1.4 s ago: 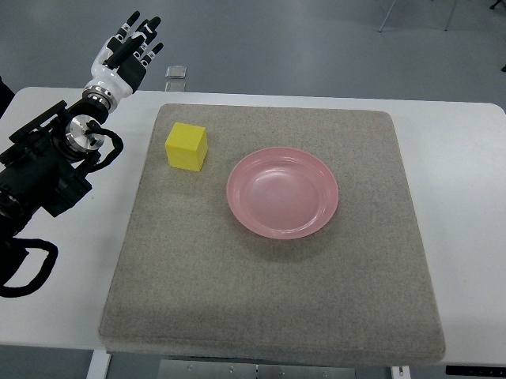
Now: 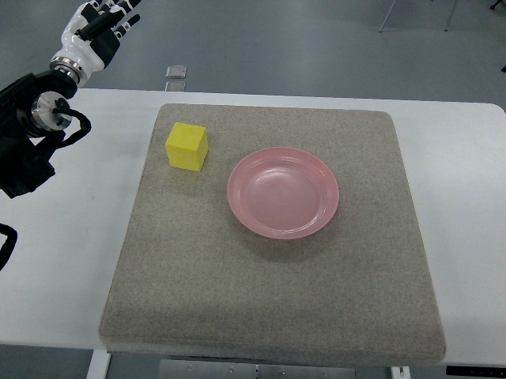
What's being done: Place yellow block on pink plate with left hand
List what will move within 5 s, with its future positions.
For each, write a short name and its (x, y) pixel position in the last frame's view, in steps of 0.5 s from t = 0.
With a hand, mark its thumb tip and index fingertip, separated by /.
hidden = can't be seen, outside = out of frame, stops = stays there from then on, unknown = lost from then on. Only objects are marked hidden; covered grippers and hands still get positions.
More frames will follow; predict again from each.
yellow block: (187, 146) (187, 146) (187, 146) (187, 146) (187, 146) (187, 146) (187, 146) (187, 146) (187, 146) (187, 147) (204, 135)
black and white robot hand: (138, 1)/(115, 0) (147, 42)/(143, 24) (155, 83)/(170, 48) (164, 124)/(197, 72) (165, 151)/(202, 105) (171, 156)/(206, 111) (176, 160)/(209, 115) (179, 164)/(211, 121) (181, 164)/(211, 125) (183, 160)/(208, 131) (201, 146)/(222, 119)

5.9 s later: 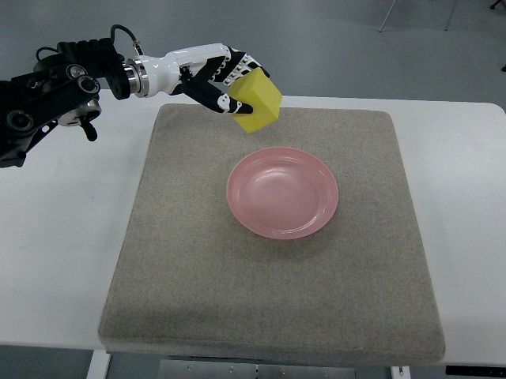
yellow block: (255, 99) (265, 136) (276, 169) (283, 179) (287, 185) (290, 188) stops
black and white robot hand: (251, 110)/(269, 76) (259, 149)/(285, 120) (267, 184)/(300, 158) (273, 192)/(307, 168) (268, 191)/(304, 160) (245, 176)/(281, 141) (202, 140)/(227, 96) (178, 108)/(181, 52) (172, 86)/(149, 44) (163, 63)/(133, 42) (154, 30)/(126, 22)

